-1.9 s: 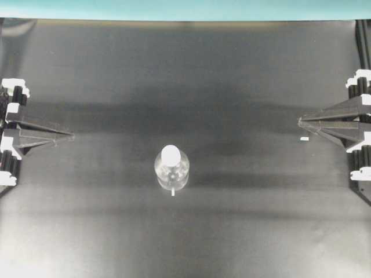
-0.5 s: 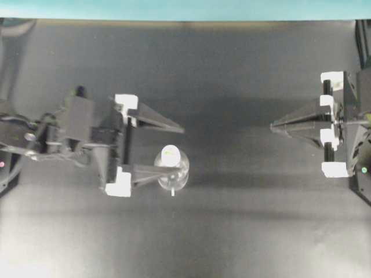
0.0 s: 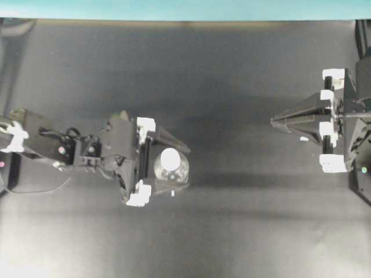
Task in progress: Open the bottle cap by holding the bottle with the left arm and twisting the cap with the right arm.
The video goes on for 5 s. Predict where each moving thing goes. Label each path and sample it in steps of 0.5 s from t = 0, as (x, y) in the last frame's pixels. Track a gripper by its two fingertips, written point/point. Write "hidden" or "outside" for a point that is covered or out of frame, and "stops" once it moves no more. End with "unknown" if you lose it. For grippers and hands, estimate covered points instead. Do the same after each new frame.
robot's left gripper: (197, 143)/(194, 184) (195, 154)/(194, 191) (194, 158)/(193, 189) stops
robot's right gripper: (278, 126)/(278, 120) (279, 128)/(279, 122) (283, 137)/(283, 132) (254, 164)/(262, 127) (188, 163)/(214, 136) (161, 170)/(190, 144) (166, 165)/(183, 150) (171, 164)/(181, 146) (179, 165)/(174, 144) (183, 164)/(171, 146) (183, 163)/(171, 145)

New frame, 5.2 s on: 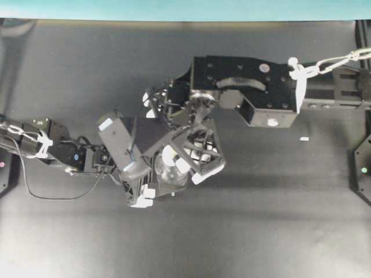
robot's right gripper: (188, 164)/(174, 143) (203, 166)/(187, 129) (174, 156)/(198, 121) (152, 157)/(183, 129) (160, 172)/(190, 143) (162, 171)/(189, 144) (165, 164)/(181, 148) (170, 165)/(180, 145) (176, 166)/(172, 144) (185, 164)/(171, 146) (190, 164)/(175, 147)

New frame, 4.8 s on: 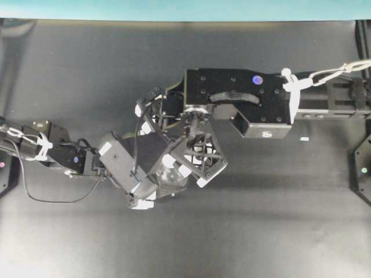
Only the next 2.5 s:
robot's left gripper: (192, 161)/(190, 192) (192, 162)/(190, 193) (192, 162)/(190, 193) (192, 159)/(190, 195) (192, 154)/(190, 191) (193, 153)/(192, 190)
robot's right gripper: (190, 167)/(174, 150) (186, 167)/(172, 149) (197, 182)/(174, 146) (197, 175)/(181, 133) (222, 174)/(214, 129) (258, 164)/(257, 120)

